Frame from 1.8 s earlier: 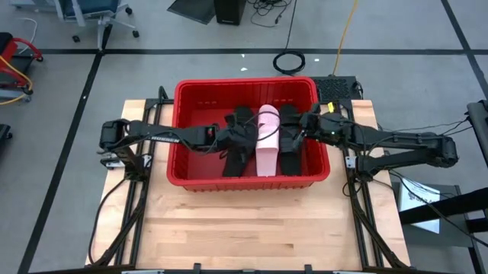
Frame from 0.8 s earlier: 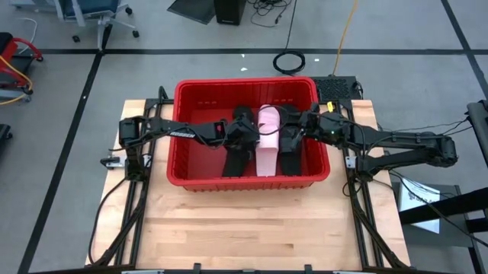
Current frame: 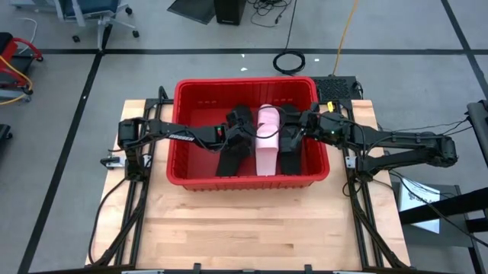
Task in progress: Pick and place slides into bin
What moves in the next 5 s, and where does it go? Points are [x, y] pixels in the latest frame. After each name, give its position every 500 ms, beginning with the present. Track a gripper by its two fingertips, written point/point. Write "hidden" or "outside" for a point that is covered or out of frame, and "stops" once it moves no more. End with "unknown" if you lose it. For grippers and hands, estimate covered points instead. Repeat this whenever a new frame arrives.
robot's left gripper: [247, 121]/[251, 131] [254, 119]/[258, 129] [246, 107]/[251, 117] [237, 115]/[242, 126] [226, 136]/[230, 149] [219, 151]/[220, 166] [212, 152]/[214, 166] [189, 139]/[188, 153] [175, 137]/[175, 150] [173, 139]/[173, 152] [176, 143]/[175, 156]
robot's right gripper: [280, 122]/[285, 113] [279, 123]/[285, 113] [283, 120]/[289, 111] [285, 123]/[290, 113] [284, 139]/[286, 130] [291, 158]/[289, 147] [301, 166]/[297, 154] [303, 163]/[299, 151] [327, 156]/[322, 143] [348, 152]/[343, 139] [344, 152]/[341, 139]

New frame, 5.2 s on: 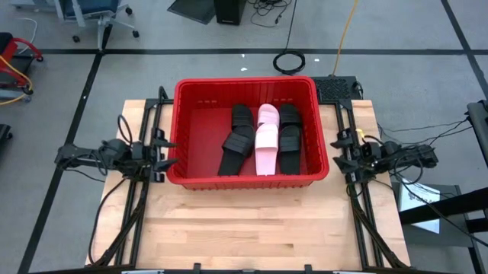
robot's right gripper: [339, 155]/[336, 142] [319, 166]/[317, 154] [314, 170]/[312, 158] stops

